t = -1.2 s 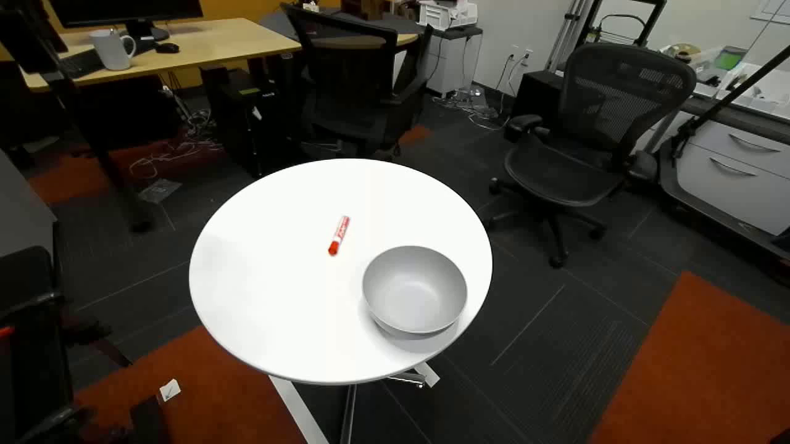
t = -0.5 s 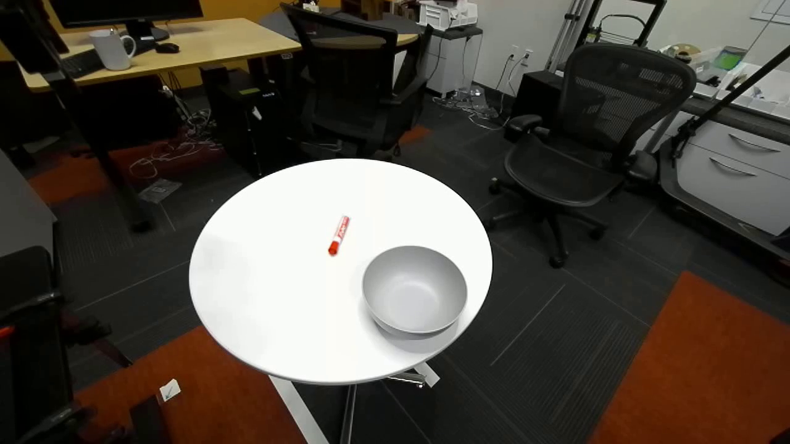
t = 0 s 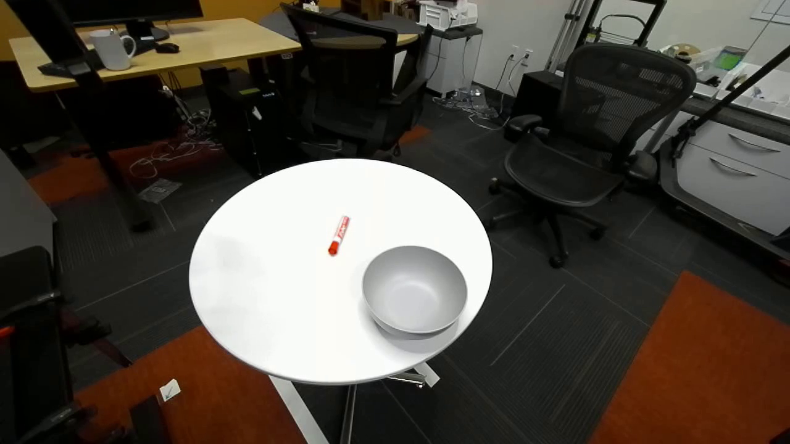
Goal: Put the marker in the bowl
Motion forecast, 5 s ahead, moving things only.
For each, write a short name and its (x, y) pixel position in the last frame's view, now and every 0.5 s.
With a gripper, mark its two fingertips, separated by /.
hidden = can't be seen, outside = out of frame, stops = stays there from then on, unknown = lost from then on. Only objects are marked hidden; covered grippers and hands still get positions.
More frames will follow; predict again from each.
gripper: (101, 86)/(84, 54) (171, 102)/(142, 78) (244, 125)/(206, 107) (287, 163)/(249, 145) (302, 185)/(265, 167) (305, 186)/(268, 169) (314, 191)/(274, 178) (333, 197)/(292, 187) (348, 211)/(307, 201) (357, 221)/(317, 211) (362, 228)/(323, 219)

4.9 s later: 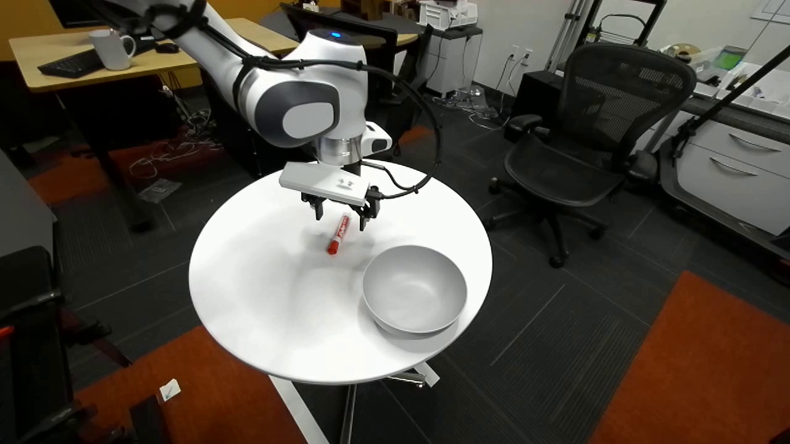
red and white marker: (339, 236) (339, 236) (341, 236) (343, 234) (346, 219) (356, 192) (390, 198) (411, 224) (421, 255) (417, 274) (414, 293)
gripper: (362, 227)/(322, 218) (364, 232)/(325, 222) (358, 237)/(331, 230) (351, 234)/(343, 232) (355, 218)/(347, 215) (365, 190)/(357, 187) (397, 194)/(389, 190) (427, 231)/(420, 224) (429, 259)/(423, 252) (434, 275)/(423, 257) (443, 280)/(420, 242)

